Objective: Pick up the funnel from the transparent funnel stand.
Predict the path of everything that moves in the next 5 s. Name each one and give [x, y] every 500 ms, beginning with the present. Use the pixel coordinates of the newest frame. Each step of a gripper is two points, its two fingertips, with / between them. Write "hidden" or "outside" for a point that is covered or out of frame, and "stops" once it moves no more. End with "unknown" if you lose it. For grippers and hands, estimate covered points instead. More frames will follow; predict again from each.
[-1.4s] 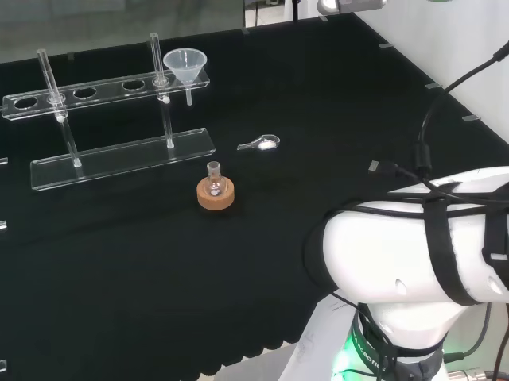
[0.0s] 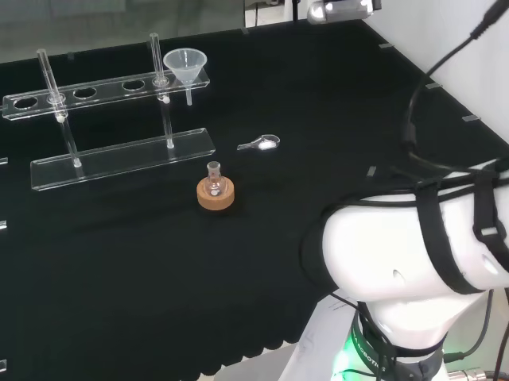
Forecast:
robot gripper: outside outside [207, 21]/[227, 7] [194, 32]/[215, 16] [177, 45]/[200, 28] [173, 57]/[195, 38] [169, 69]/[190, 48] [171, 79]/[190, 56] [175, 83]/[192, 60] stops

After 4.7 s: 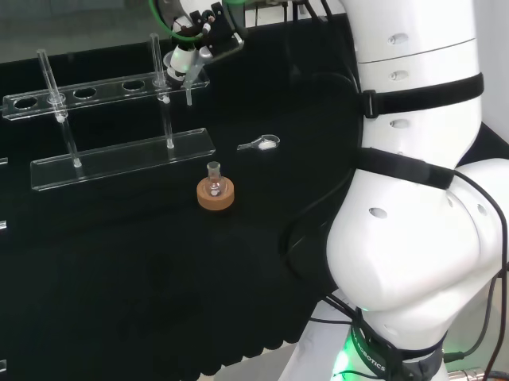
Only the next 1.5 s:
translucent plastic funnel: [185, 69] [185, 70] [185, 62] [181, 41]
robot gripper: [175, 83]/[192, 60] [176, 83]/[189, 64] [176, 73]/[185, 59] [171, 55]/[181, 41]

